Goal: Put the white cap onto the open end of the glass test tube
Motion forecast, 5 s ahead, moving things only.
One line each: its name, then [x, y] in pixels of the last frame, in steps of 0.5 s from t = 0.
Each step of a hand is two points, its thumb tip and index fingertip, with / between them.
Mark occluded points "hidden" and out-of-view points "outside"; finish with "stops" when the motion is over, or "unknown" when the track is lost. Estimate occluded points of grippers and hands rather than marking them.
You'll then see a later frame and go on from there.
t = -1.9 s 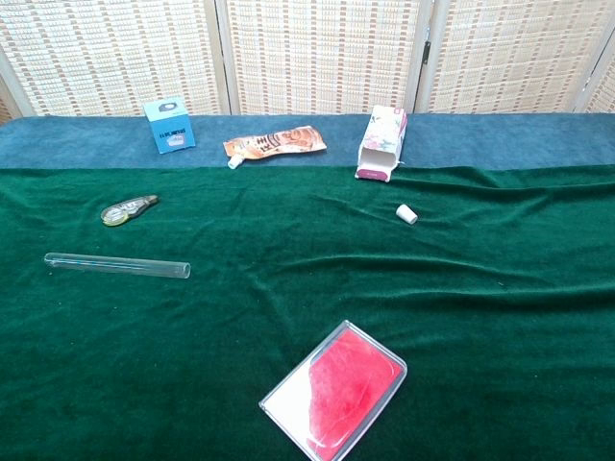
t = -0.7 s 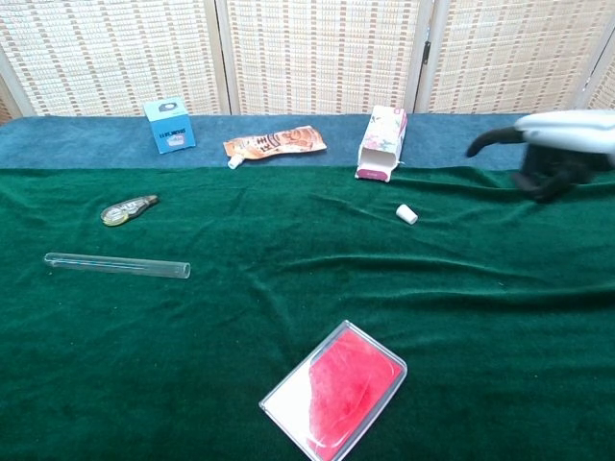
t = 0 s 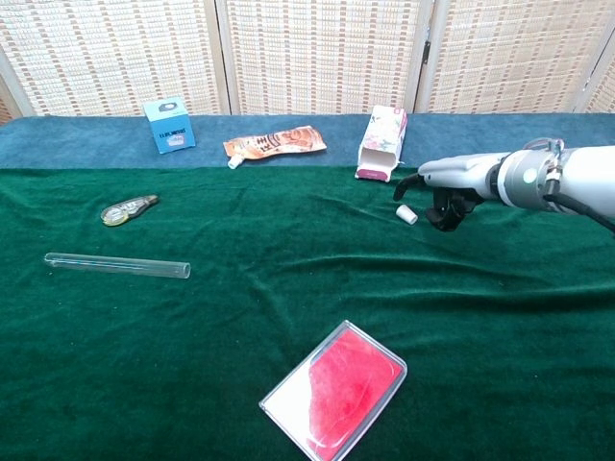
white cap: [406, 214] [408, 217] [419, 220] [424, 221] [422, 221] [422, 221] [422, 221] [422, 222] [422, 220] [438, 193] [538, 160]
right robot hand: [428, 211]/[396, 199] [430, 223]/[399, 209] [452, 221]/[416, 206] [468, 211]/[428, 185] [473, 211]/[438, 169] [451, 226]/[429, 196] [434, 228]/[420, 208] [429, 227]/[420, 213] [429, 223]/[420, 210] [446, 194]/[435, 181] [548, 161]/[537, 148]

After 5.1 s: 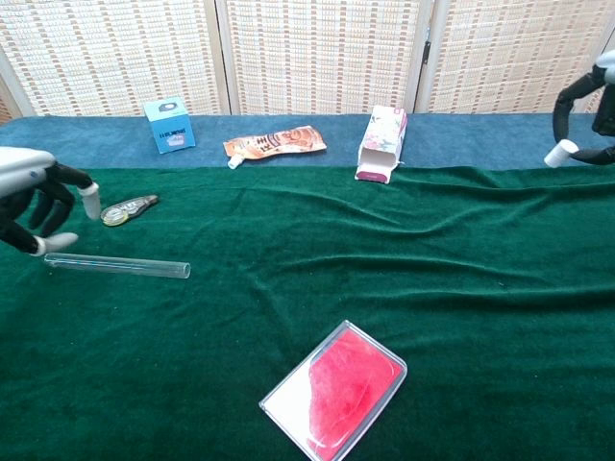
white cap: [561, 154] [577, 171] [575, 181] [553, 170] [455, 131] [381, 136] [358, 153] [341, 158] [324, 158] [313, 169] [306, 177]
glass test tube: [117, 265] [117, 265] [116, 265] [133, 248] [209, 213] [242, 212] [257, 213] [262, 215] [265, 217] [255, 226] [250, 228]
left robot hand: [76, 236]/[94, 217] [99, 271]/[112, 252] [104, 272]/[112, 256] [121, 256]/[127, 241] [188, 229]/[195, 212] [223, 234]/[229, 219] [237, 238]/[243, 221] [244, 241]/[250, 225] [250, 248]/[254, 232] [255, 248]/[253, 234] [247, 251]/[245, 236]
right robot hand: [572, 155]/[561, 142] [589, 172]/[577, 159] [587, 182]/[575, 170] [567, 171]/[555, 158] [473, 133]/[455, 115] [400, 138]/[380, 120] [376, 154]/[356, 135] [357, 158]/[338, 140] [340, 159]/[321, 142] [328, 170]/[309, 152] [332, 179]/[267, 118]

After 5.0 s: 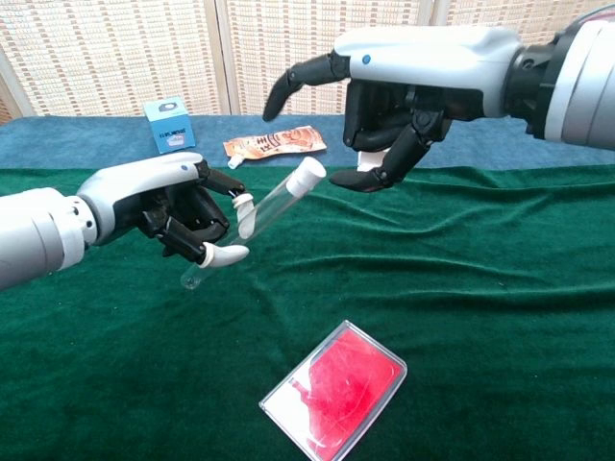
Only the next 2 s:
white cap: [306, 177] [270, 207] [241, 243] [253, 268] [253, 282]
glass test tube: [250, 228] [213, 234] [176, 246] [188, 257] [188, 266]
left robot hand: [247, 251]/[245, 236] [209, 253]/[209, 239] [175, 257]/[177, 244] [185, 267]/[188, 255] [179, 270]/[191, 260]
right robot hand: [332, 179]/[267, 118] [381, 130]/[312, 49] [504, 106]/[443, 27] [522, 107]/[463, 25] [528, 101]/[472, 18]

